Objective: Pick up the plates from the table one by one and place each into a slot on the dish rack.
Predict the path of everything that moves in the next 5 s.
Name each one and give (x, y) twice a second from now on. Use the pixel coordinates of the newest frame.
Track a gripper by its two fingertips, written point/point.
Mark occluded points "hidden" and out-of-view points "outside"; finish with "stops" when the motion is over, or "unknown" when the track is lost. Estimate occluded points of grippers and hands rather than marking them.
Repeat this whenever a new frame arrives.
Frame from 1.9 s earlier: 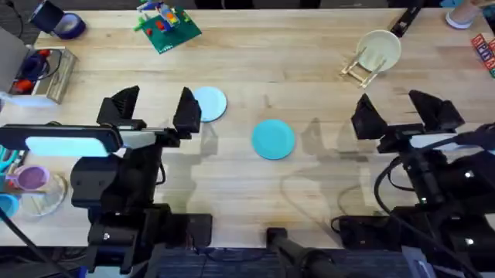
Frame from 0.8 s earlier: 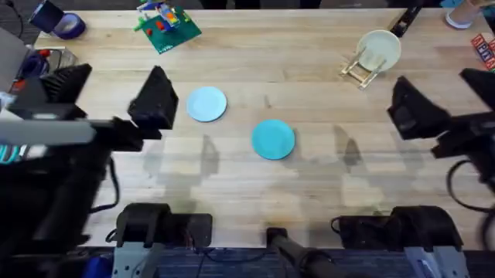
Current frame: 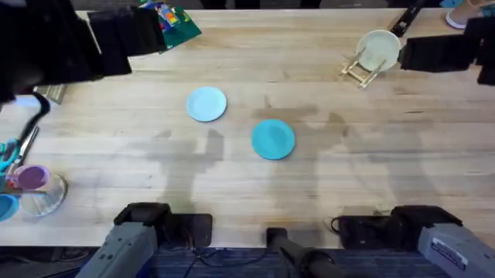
robot's left gripper: (85, 43)/(148, 34) (91, 41)/(153, 31) (123, 41)/(123, 41) (157, 57)/(157, 57) (185, 84)/(185, 84) (217, 102)/(217, 102) (227, 112)/(227, 112) (232, 111)/(232, 111) (248, 115)/(248, 115) (248, 120)/(248, 120) (250, 124)/(250, 124)
robot's right gripper: (406, 55)/(461, 52) (399, 57)/(452, 55) stops

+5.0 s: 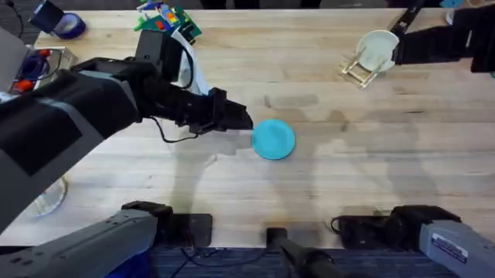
robot's left gripper: (250, 124)/(250, 124) (257, 127)/(257, 127) (256, 136)/(256, 136) stops
robot's right gripper: (399, 55)/(452, 53) (399, 55)/(452, 53) (399, 55)/(452, 53) (399, 54)/(453, 52) (380, 53)/(423, 58) (335, 78)/(366, 90) (295, 113)/(323, 122) (280, 118)/(307, 128) (273, 123)/(299, 133) (279, 126)/(292, 131) (285, 127)/(285, 127)

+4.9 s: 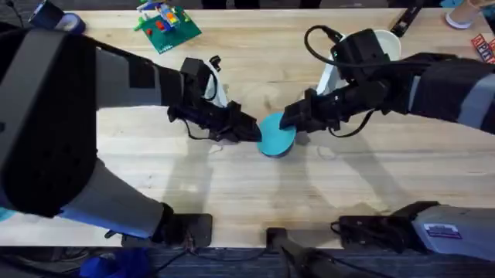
teal plate: (276, 134) (275, 133) (279, 130) (304, 110) (341, 79) (374, 49) (389, 36) (391, 35) (392, 33) (394, 30) (399, 24)
robot's left gripper: (259, 137)/(259, 137) (258, 134)/(259, 134) (254, 103)/(254, 103) (219, 110)/(219, 110) (199, 108)/(199, 108) (171, 104)/(211, 110) stops
robot's right gripper: (285, 127)/(285, 127) (284, 126)/(284, 126) (284, 126)/(284, 126) (299, 107)/(299, 107) (345, 75)/(345, 75) (392, 28)/(392, 28) (398, 26)/(398, 26) (400, 24)/(400, 24) (399, 25)/(399, 25) (397, 22)/(397, 22) (404, 11)/(404, 11)

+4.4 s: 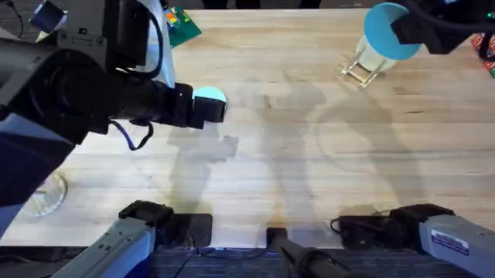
teal plate: (393, 31) (398, 25) (402, 20) (401, 21) (400, 22) (400, 25) (400, 27) (398, 26) (398, 27) (397, 29) (395, 32)
robot's right gripper: (398, 21)/(398, 21) (402, 12)/(402, 12) (407, 9)/(407, 9) (408, 11)/(408, 11) (406, 12)/(406, 12) (408, 15)/(408, 15) (405, 18)/(405, 18) (404, 19)/(404, 19) (402, 20)/(402, 20) (402, 20)/(402, 20) (397, 25)/(397, 25)

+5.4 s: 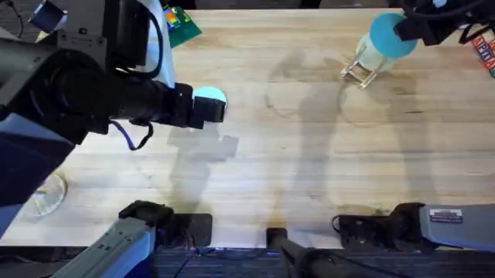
teal plate: (394, 35) (392, 35) (388, 39) (385, 45) (381, 50) (378, 55) stops
robot's right gripper: (398, 26)/(398, 26) (396, 26)/(396, 26) (395, 28)/(395, 28) (389, 37)/(389, 37) (386, 41)/(386, 41) (382, 48)/(382, 48) (381, 49)/(385, 45) (391, 31)/(400, 24) outside outside outside

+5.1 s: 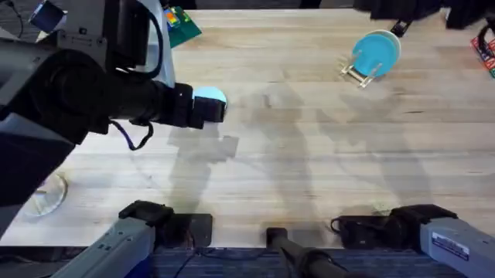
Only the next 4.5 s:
robot's left gripper: (171, 104)/(211, 110) (165, 133)/(205, 139) (181, 123)/(220, 121) (207, 122)/(207, 122) (205, 112)/(205, 112) (193, 100)/(193, 100) (195, 96)/(195, 96) (183, 95)/(183, 95) (184, 96)/(184, 96) (187, 101)/(187, 101)
robot's right gripper: (360, 1)/outside (358, 14)/(391, 7) stops

